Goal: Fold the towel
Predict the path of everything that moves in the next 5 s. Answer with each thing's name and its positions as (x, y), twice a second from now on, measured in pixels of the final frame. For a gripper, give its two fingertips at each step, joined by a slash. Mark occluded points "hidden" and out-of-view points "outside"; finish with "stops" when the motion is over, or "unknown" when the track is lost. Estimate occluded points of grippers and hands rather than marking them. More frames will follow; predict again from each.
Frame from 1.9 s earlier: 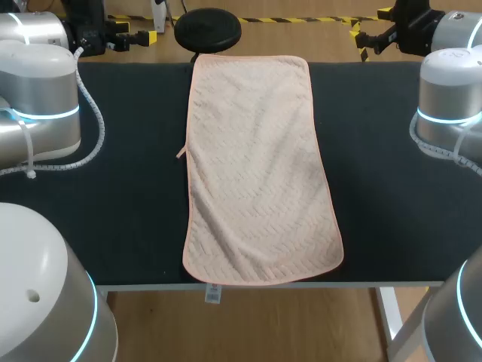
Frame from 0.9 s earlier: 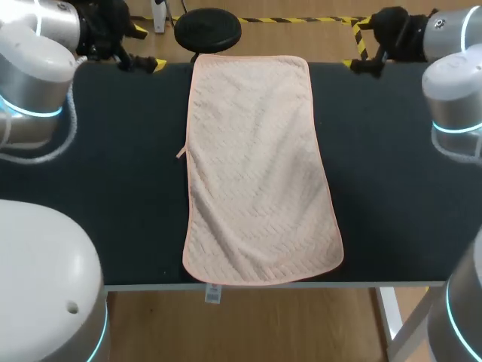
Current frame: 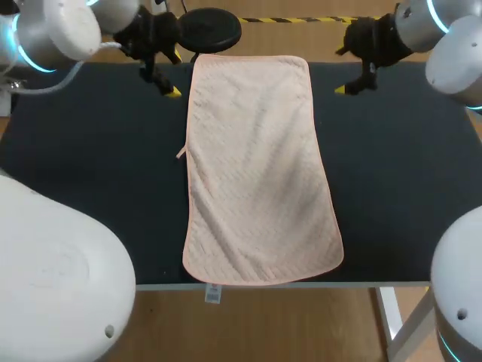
pink towel: (257, 172) (257, 172) (257, 172) (257, 172) (257, 172) (257, 172) (257, 172) (257, 172) (257, 171) (258, 168) (257, 151)
robot's left gripper: (181, 66)/(180, 94) (196, 94)/(191, 122) (203, 100)/(198, 125) (204, 105)/(200, 129) (201, 117)/(199, 141) (203, 123)/(200, 145) (206, 123)/(203, 146) (205, 127)/(203, 143) (205, 131)/(205, 132) (205, 122)/(205, 123) (201, 85)/(201, 86)
robot's right gripper: (336, 93)/(335, 59) (325, 122)/(324, 91) (319, 126)/(316, 97) (314, 134)/(311, 105) (306, 144)/(304, 118) (304, 145)/(301, 120) (305, 149)/(303, 125) (304, 147)/(302, 128) (306, 134)/(306, 132) (307, 125)/(307, 125) (312, 90)/(312, 90)

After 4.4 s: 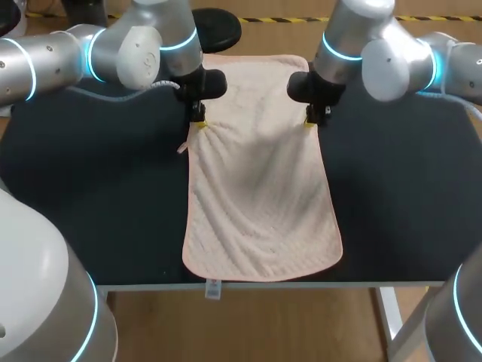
pink towel: (258, 170) (258, 160) (255, 118) (253, 75) (251, 38) (250, 37) (250, 37) (255, 46) (255, 72) (257, 102) (258, 124)
robot's left gripper: (205, 125)/(205, 126) (203, 95)/(203, 95) (190, 36)/(190, 37) outside outside outside outside outside (197, 30)/(197, 31) (196, 71)/(196, 72) (203, 96)/(203, 96)
robot's right gripper: (307, 128)/(307, 127) (311, 100)/(311, 100) (316, 48)/(316, 48) outside outside outside outside outside (329, 26)/(329, 25) (331, 71)/(331, 70) (326, 102)/(326, 101)

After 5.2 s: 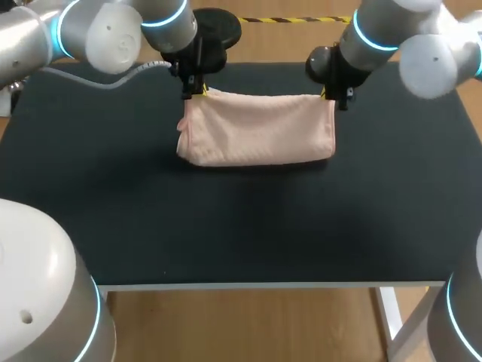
robot's left gripper: (204, 95)/(204, 96) (201, 92)/(201, 92) (203, 90)/(203, 91) (201, 72)/(196, 91) (183, 73)/(178, 99) (169, 88)/(165, 114) stops
robot's right gripper: (323, 101)/(323, 101) (313, 91)/(313, 91) (308, 93)/(309, 91) (308, 96)/(313, 75) (315, 108)/(320, 79) (317, 113)/(319, 83) (319, 111)/(319, 81) (319, 107)/(326, 79) (318, 96)/(332, 77) (323, 94)/(343, 90) (317, 105)/(336, 116)

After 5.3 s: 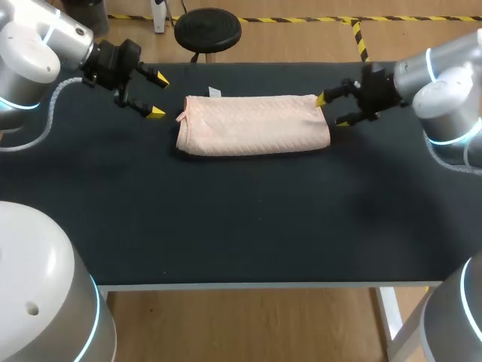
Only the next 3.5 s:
pink towel: (252, 125) (252, 125) (252, 125) (252, 124) (245, 121) (226, 119) (213, 118) (214, 118)
robot's right gripper: (315, 106)/(332, 123) (305, 111)/(322, 127) (297, 113)/(315, 128) (296, 118)/(305, 124) (283, 100)/(285, 101) (228, 89)/(230, 89) (180, 94)/(187, 95) (175, 75)/(204, 78)

